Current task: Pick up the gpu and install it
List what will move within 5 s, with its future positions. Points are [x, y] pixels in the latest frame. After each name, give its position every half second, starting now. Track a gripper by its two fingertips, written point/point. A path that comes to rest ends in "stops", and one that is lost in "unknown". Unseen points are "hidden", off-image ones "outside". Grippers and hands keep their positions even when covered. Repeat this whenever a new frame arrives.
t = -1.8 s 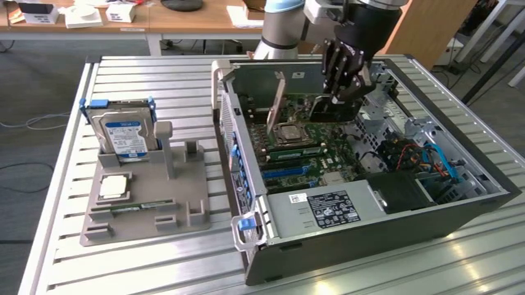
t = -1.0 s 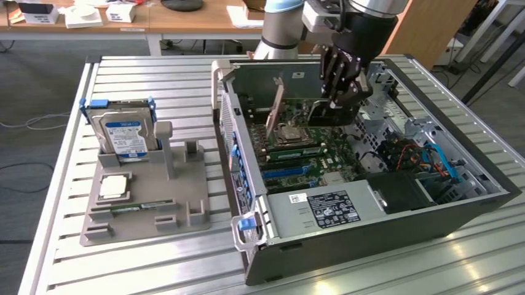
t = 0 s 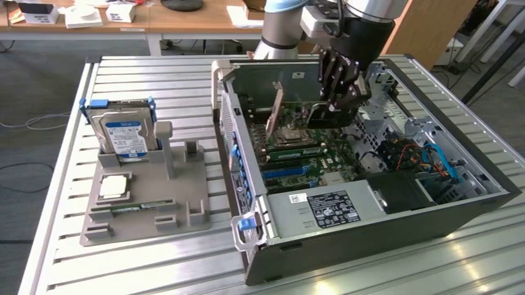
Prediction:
graphics card with metal bracket: [311, 115] [311, 116] [311, 117] [310, 118] [309, 119] [308, 121] [307, 123] [305, 126] [304, 129] stops
gripper: [322, 111]/[326, 117] [321, 111]/[325, 118] [322, 112]/[325, 118] [320, 112]/[324, 119] [320, 113]/[324, 120] [319, 115]/[323, 122] [318, 118]/[322, 125] [317, 121]/[320, 128] [316, 124]/[320, 130] [316, 127]/[319, 133] [315, 128]/[318, 135]

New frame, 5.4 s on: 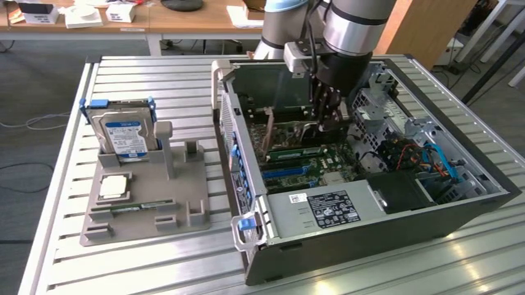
graphics card with metal bracket: [303, 134] [303, 136] [301, 137] [301, 139] [300, 140] [300, 142] [299, 143] [299, 144] stops
gripper: [315, 129]/[318, 136] [314, 130]/[317, 136] [313, 132]/[316, 138] [312, 134]/[316, 140] [312, 135]/[315, 141] [311, 136]/[314, 143] [311, 138]/[314, 145] stops

